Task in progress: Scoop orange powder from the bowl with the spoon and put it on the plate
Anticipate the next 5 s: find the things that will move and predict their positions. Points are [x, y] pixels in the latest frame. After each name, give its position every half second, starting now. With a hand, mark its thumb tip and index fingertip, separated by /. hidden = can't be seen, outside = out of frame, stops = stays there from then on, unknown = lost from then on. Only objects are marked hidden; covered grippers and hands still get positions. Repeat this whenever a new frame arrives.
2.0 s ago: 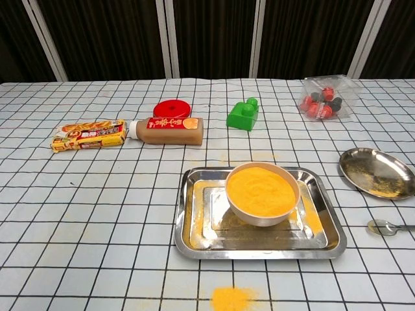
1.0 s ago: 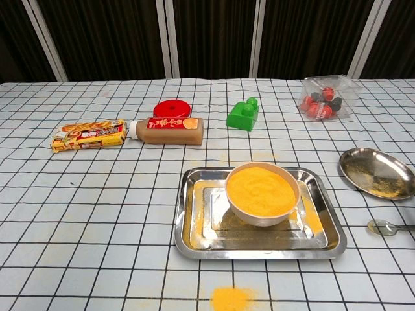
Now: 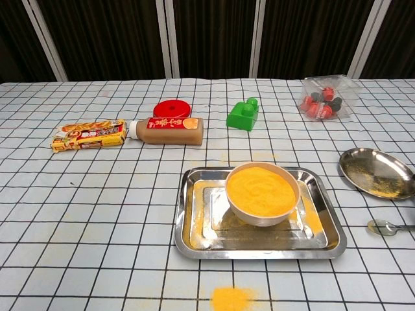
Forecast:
clear plastic spoon: [406, 227] [406, 227] [406, 227] [406, 227] [409, 231] [409, 220] [406, 189] [344, 169] [290, 192] [283, 188] [285, 190]
silver five-fingered robot hand: outside outside outside outside outside outside outside [369, 174]/[369, 168] [315, 194]/[314, 189] [311, 190]/[305, 181] [317, 194]/[301, 168]

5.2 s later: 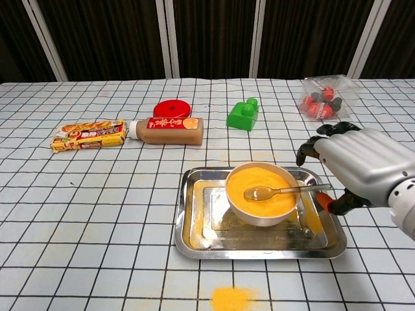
clear plastic spoon: [286, 190] [286, 190] [286, 190] [286, 190] [286, 192] [287, 189] [288, 179] [291, 174] [298, 171] [295, 166] [291, 162]
silver five-fingered robot hand: [319, 196]/[300, 163] [314, 192]/[301, 173] [305, 196]/[296, 181] [305, 194]/[297, 182] [305, 196]/[300, 187] [303, 193]/[300, 185] [301, 185]/[300, 174] [303, 178]/[302, 169] [308, 173]/[308, 166] [305, 167]/[305, 161] [301, 163]/[301, 157]

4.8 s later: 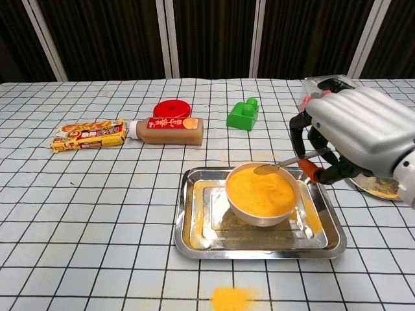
clear plastic spoon: [291, 161] [290, 163] [287, 175] [297, 181] [291, 172] [290, 177] [294, 190] [288, 193] [283, 187] [279, 172] [285, 181]
silver five-fingered robot hand: [302, 163]/[302, 156] [301, 165]/[300, 159] [296, 178]/[296, 170] [308, 183]/[307, 176] [301, 173]/[300, 167] [301, 179]/[300, 173] [303, 194]/[302, 187] [295, 196]/[294, 189] [290, 187]/[290, 181] [286, 170]/[286, 165] [292, 180]/[292, 174]

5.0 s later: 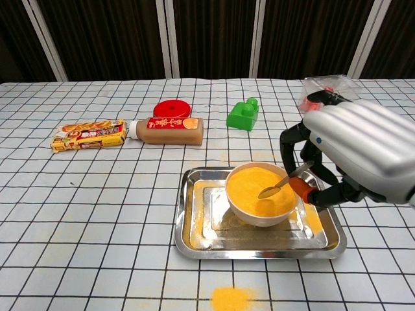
clear plastic spoon: [285, 181] [286, 188] [280, 183] [272, 172] [273, 162] [285, 172] [291, 188] [284, 183] [282, 165] [281, 156] [277, 156]
silver five-fingered robot hand: [292, 180]/[292, 174] [294, 187]/[293, 181] [286, 180]/[286, 174] [278, 167]/[278, 160] [279, 158]/[279, 152] [292, 169]/[292, 163] [298, 187]/[298, 181] [290, 180]/[289, 174] [289, 163]/[288, 157] [289, 154]/[289, 148] [284, 153]/[285, 147]

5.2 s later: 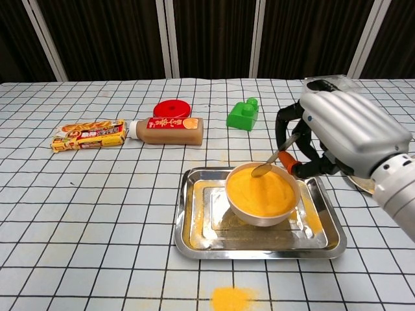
clear plastic spoon: [274, 157] [282, 176] [290, 184] [283, 178] [287, 179] [290, 137] [380, 119] [385, 150] [388, 158] [392, 174] [391, 181]
silver five-fingered robot hand: [281, 154]/[282, 148] [289, 179]/[289, 172] [298, 185]/[298, 179] [293, 178]/[293, 171] [296, 179]/[296, 173] [303, 134]/[303, 128] [394, 115]/[395, 110] [396, 148]/[397, 143] [400, 157]/[402, 151] [407, 169]/[410, 164] outside

